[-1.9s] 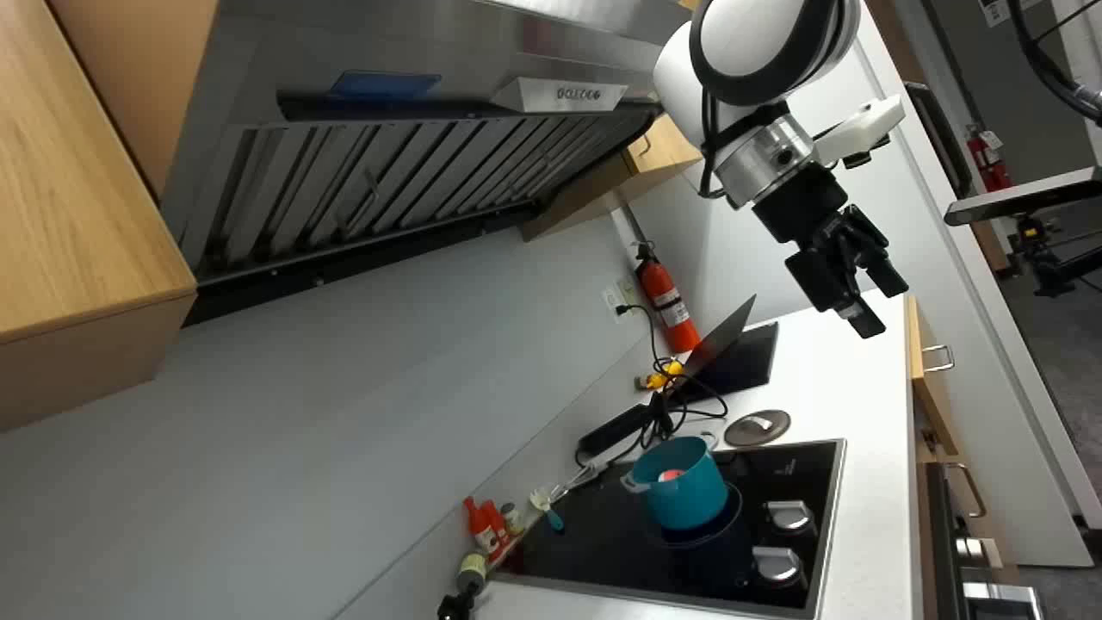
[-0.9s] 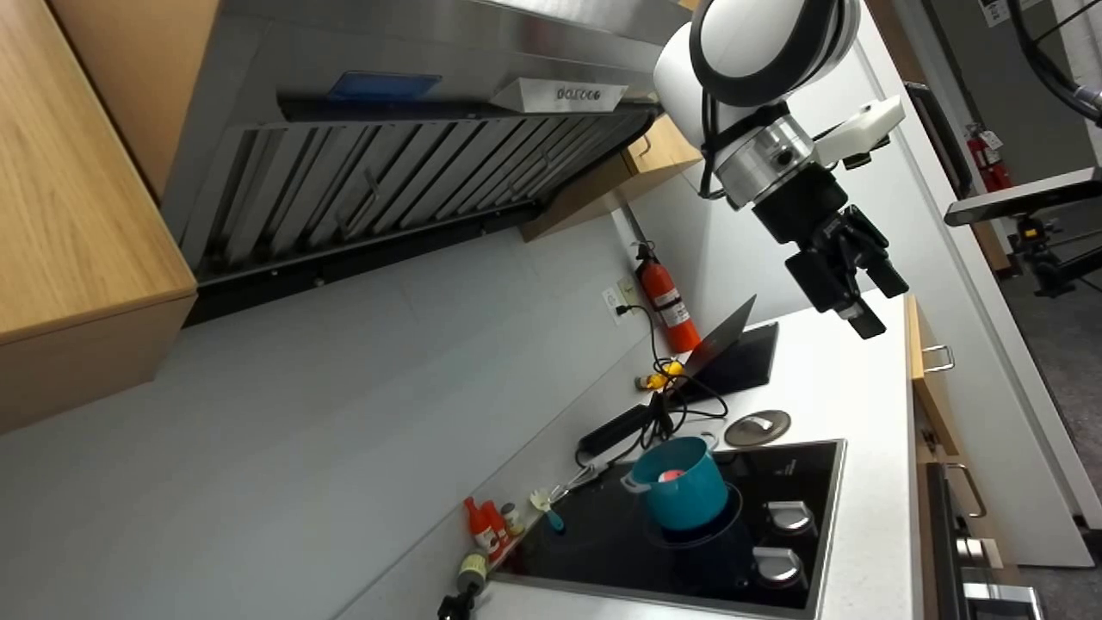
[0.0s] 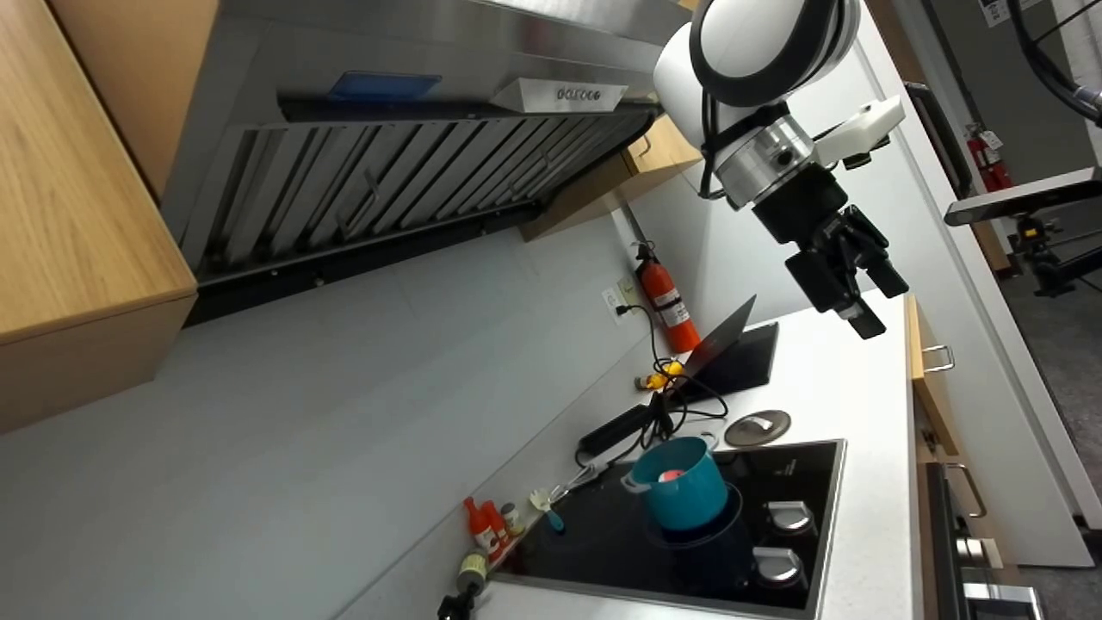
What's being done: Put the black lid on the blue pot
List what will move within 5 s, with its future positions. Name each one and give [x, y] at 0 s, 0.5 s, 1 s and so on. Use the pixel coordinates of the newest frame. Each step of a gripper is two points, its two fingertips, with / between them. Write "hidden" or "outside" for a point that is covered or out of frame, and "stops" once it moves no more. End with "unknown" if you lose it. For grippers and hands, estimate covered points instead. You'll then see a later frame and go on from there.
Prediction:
gripper: [899, 293]/[876, 332] [899, 293]/[876, 332] [899, 293]/[877, 332] [890, 298]/[867, 336] [880, 324]/[853, 362] [862, 344]/[829, 379] [831, 361]/[793, 393] [806, 368]/[766, 396] [787, 372]/[748, 399] [769, 380]/[733, 408] [765, 392]/[730, 420]

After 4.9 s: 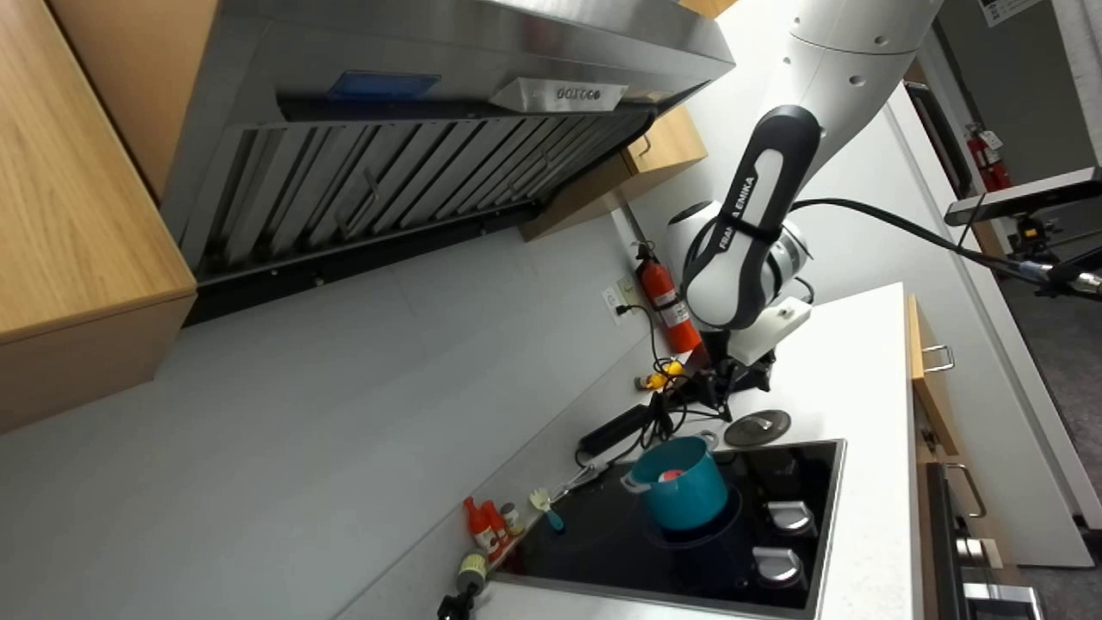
black pot lid: [758, 427] [758, 427] [758, 425] [758, 424] [753, 416] [739, 402] [722, 399] [708, 404] [696, 407] [687, 415] [677, 431]
gripper: [765, 390]/[730, 418] [767, 397]/[733, 425] [764, 409]/[742, 427] [755, 414]/[749, 419] [752, 410]/[747, 414] [736, 392]/[730, 397] [717, 384]/[712, 389] [702, 398]/[697, 403] [689, 397]/[685, 403] [684, 403]/[680, 410] [669, 423]/[665, 430]

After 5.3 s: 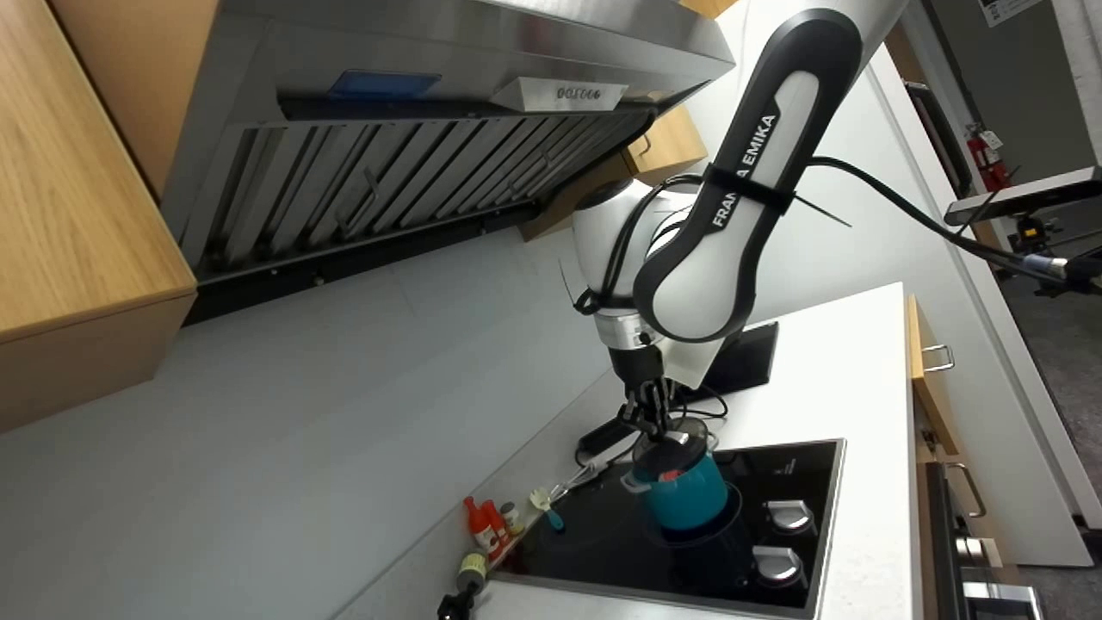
gripper: [662, 433]/[659, 440] [663, 441]/[659, 448] [660, 445]/[656, 452] [660, 435]/[651, 450] [665, 419]/[643, 458] [666, 413]/[640, 456] [693, 412]/[669, 455] [734, 408]/[710, 451] [772, 396]/[748, 438] [807, 372]/[782, 414] [829, 350]/[805, 391]

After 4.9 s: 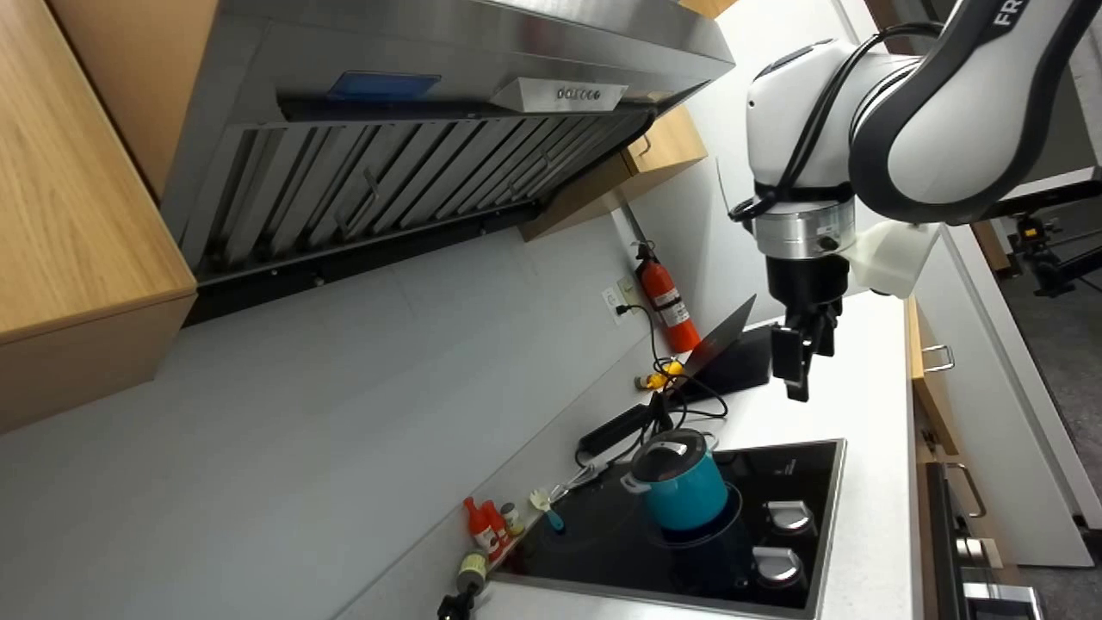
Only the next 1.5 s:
gripper: [824, 355]/[799, 396] [838, 333]/[813, 373] [837, 314]/[812, 353] [833, 308]/[809, 347]

